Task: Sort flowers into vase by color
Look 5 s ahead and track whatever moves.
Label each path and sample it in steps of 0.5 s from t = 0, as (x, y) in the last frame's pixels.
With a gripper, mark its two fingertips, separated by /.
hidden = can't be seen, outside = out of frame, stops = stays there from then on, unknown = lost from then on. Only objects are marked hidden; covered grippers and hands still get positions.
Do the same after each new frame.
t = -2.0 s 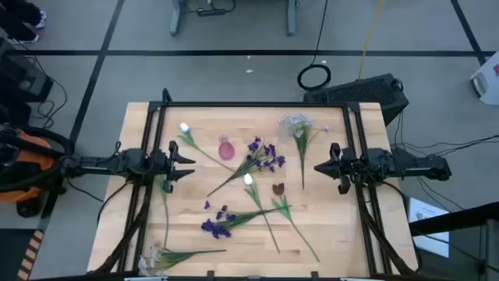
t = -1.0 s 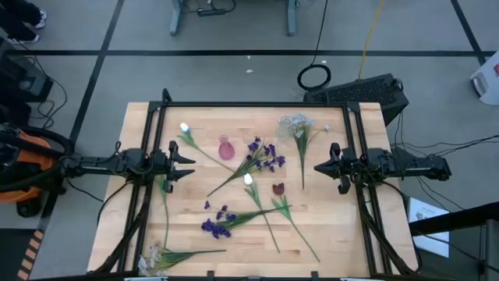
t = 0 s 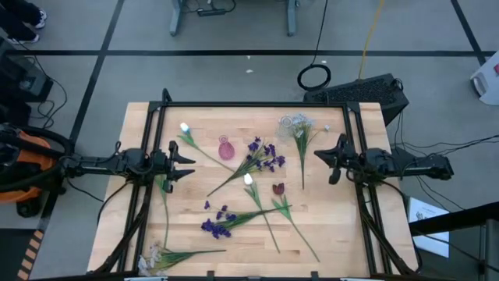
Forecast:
dark red tulip: (291, 216) (291, 216) (291, 216) (291, 216) (291, 216) (291, 216) (291, 216) (291, 216) (290, 217) (282, 200) (269, 171)
robot's right gripper: (314, 152)/(314, 152) (304, 147)/(304, 147) (293, 132)/(293, 132) (279, 138)/(279, 138) (294, 159)/(294, 159) (298, 190)/(302, 188) (291, 212)/(299, 209) (287, 224)/(295, 219) (288, 224)/(294, 220) (308, 222)/(309, 222) (307, 191)/(307, 191)

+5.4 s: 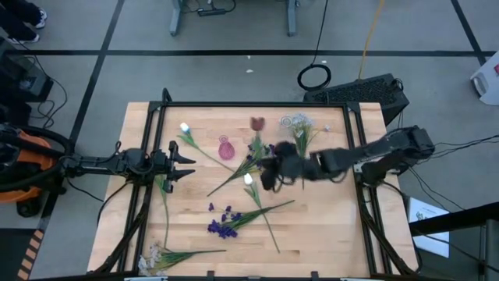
dark red tulip: (258, 148) (246, 103) (238, 99) (234, 109) (231, 114) (232, 121) (227, 127) (217, 128) stops
robot's left gripper: (195, 163)/(194, 171) (195, 163)/(195, 171) (195, 163)/(195, 171) (195, 163)/(195, 171) (195, 163)/(195, 171) (195, 163)/(195, 171) (195, 163)/(195, 171) (195, 163)/(195, 171) (195, 161)/(194, 167) (194, 153)/(194, 156) (203, 171)/(206, 172)
robot's right gripper: (257, 159)/(257, 159) (238, 106)/(238, 106) (232, 109)/(232, 109) (229, 118)/(229, 118) (229, 122)/(229, 121) (228, 126)/(228, 126) (238, 139)/(240, 133) (276, 144)/(279, 142) (299, 177)/(299, 177) (312, 192)/(312, 192) (328, 183)/(328, 183)

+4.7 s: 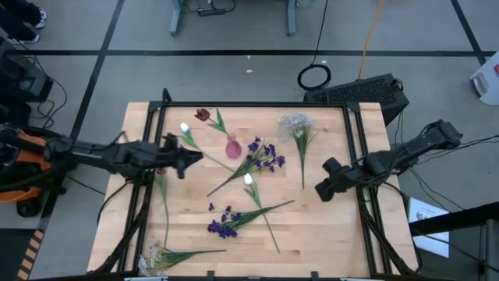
dark red tulip: (164, 200) (164, 200) (164, 200) (166, 199) (171, 197) (190, 174) (204, 146) (218, 126) (226, 118) (226, 124) (228, 134)
robot's left gripper: (204, 155)/(206, 157) (191, 180)/(194, 181) (172, 194)/(177, 194) (163, 201)/(171, 201) (169, 201)/(173, 201) (190, 191)/(190, 191) (209, 154)/(209, 154) (223, 127)/(223, 127) (232, 122)/(232, 122) (229, 127)/(229, 127) (231, 133)/(233, 136)
robot's right gripper: (320, 188)/(320, 188) (329, 182)/(329, 182) (329, 181)/(329, 181) (328, 178)/(328, 178) (325, 175)/(325, 175) (321, 173)/(321, 173) (319, 174)/(319, 174) (314, 175)/(314, 175) stops

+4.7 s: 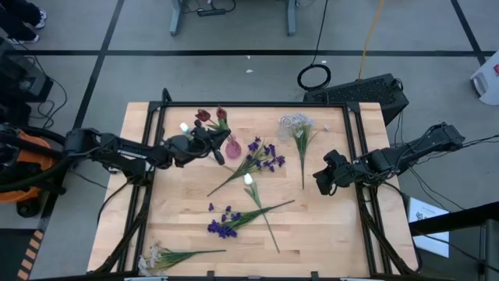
dark red tulip: (225, 128) (230, 138) (235, 139) stops
white flower bunch: (302, 140) (302, 140) (302, 140) (302, 140) (302, 140) (302, 140) (309, 141) (320, 140) (319, 112) (304, 80) (294, 63)
robot's left gripper: (230, 131)/(231, 132) (231, 131)/(235, 137) (222, 137)/(226, 145) (198, 157)/(203, 163) (192, 171)/(192, 171) (190, 171)/(190, 171) (190, 171)/(190, 171) (190, 172)/(191, 172) (194, 169)/(195, 169) (197, 163)/(197, 163) (198, 163)/(198, 163)
robot's right gripper: (313, 176)/(313, 176) (313, 176)/(313, 176) (312, 175)/(312, 175) (303, 158)/(303, 158) (302, 153)/(302, 153) (301, 155)/(307, 154) (300, 163)/(306, 161) (327, 159)/(327, 159) (322, 144)/(322, 144) (303, 93)/(303, 93) (290, 92)/(290, 92)

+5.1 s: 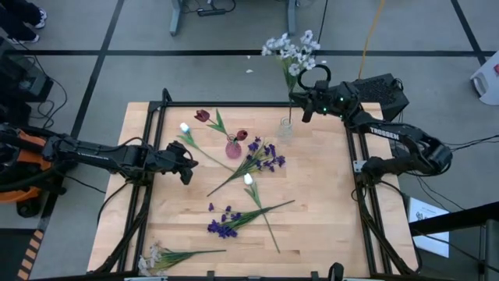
white flower bunch: (292, 66) (294, 78) (281, 89) (286, 96) stops
robot's left gripper: (198, 163)/(198, 163) (198, 163)/(198, 163) (198, 163)/(198, 163) (198, 163)/(198, 163) (198, 163)/(199, 163) (200, 155)/(201, 155) (199, 145)/(204, 147) (191, 151)/(198, 147) (198, 155)/(204, 151) (198, 158)/(202, 155) (193, 151)/(193, 151)
robot's right gripper: (289, 94)/(289, 94) (291, 103)/(291, 103) (283, 114)/(283, 114) (288, 119)/(290, 116) (310, 119)/(313, 117) (328, 133)/(329, 133) (334, 143)/(334, 143) stops

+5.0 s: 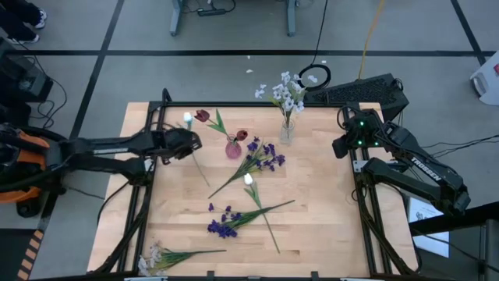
white tulip: (193, 144) (185, 115) (214, 131) (261, 139) (282, 130) stops
robot's left gripper: (193, 151)/(193, 151) (191, 125)/(191, 125) (218, 141)/(218, 141) (264, 136)/(264, 137) (280, 135)/(280, 135) (280, 134)/(280, 134) (280, 136)/(280, 136) stops
robot's right gripper: (333, 142)/(333, 142) (333, 143)/(333, 143) (327, 143)/(327, 143) (314, 136)/(314, 136) (303, 137)/(303, 137) (287, 138)/(287, 135) (282, 137)/(281, 131) (281, 135)/(280, 131) (280, 133)/(280, 132) (287, 126)/(287, 126) (288, 133)/(288, 133)

